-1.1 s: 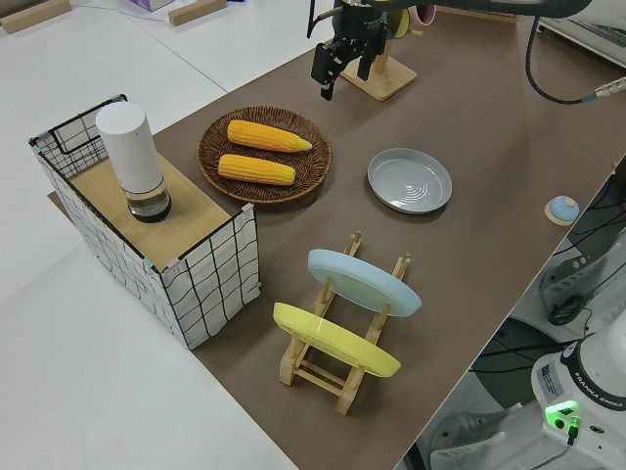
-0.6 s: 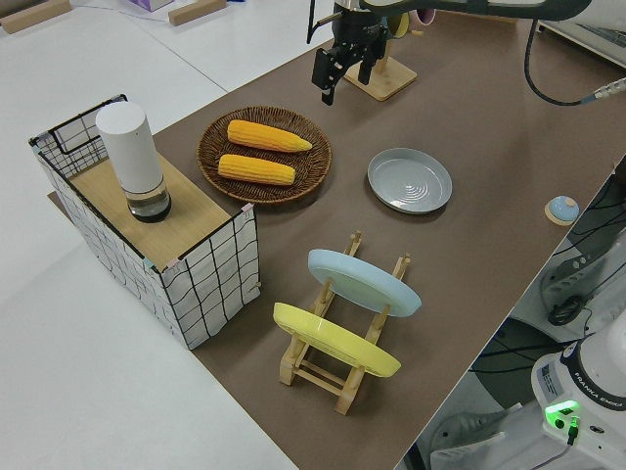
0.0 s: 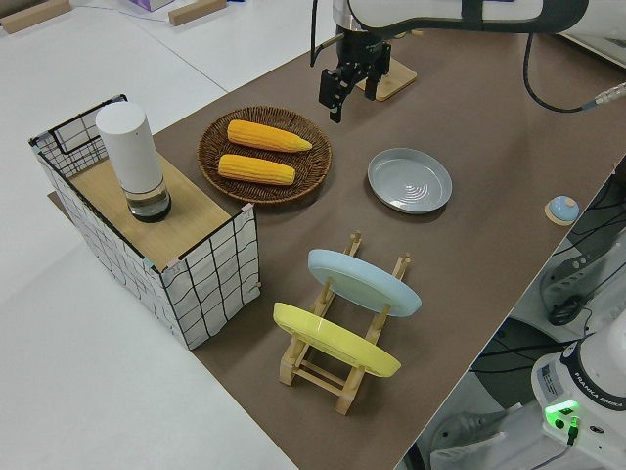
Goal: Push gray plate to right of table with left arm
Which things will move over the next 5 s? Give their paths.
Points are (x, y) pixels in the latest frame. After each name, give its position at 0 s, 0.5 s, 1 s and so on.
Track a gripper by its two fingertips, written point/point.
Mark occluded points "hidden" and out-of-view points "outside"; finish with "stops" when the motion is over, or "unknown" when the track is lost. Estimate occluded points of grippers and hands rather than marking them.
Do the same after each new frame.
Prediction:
gray plate: (410, 181) (410, 181) (410, 181) (410, 181) (410, 181) (410, 181) (413, 177) (421, 170) (453, 153) (484, 137) (512, 124)
black robot gripper: (336, 121)/(371, 99) (345, 143)/(377, 121) (353, 165)/(384, 142) (361, 180)/(389, 159) (370, 191)/(393, 173) (379, 202)/(397, 186) (387, 200)/(398, 190) (397, 191)/(400, 187) (435, 175)/(438, 171) (472, 160)/(475, 156) (505, 148)/(508, 144)

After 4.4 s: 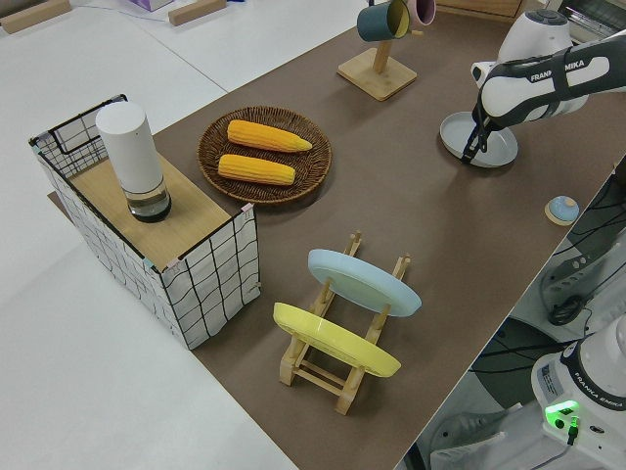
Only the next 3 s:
gray plate: (478, 140) (506, 127) (534, 113) (538, 110) stops
black robot gripper: (466, 163)/(468, 159) (498, 150)/(501, 146) (531, 138)/(534, 134) (531, 132)/(535, 122) (527, 128)/(531, 109) (472, 101)/(486, 82) (409, 71)/(434, 53)

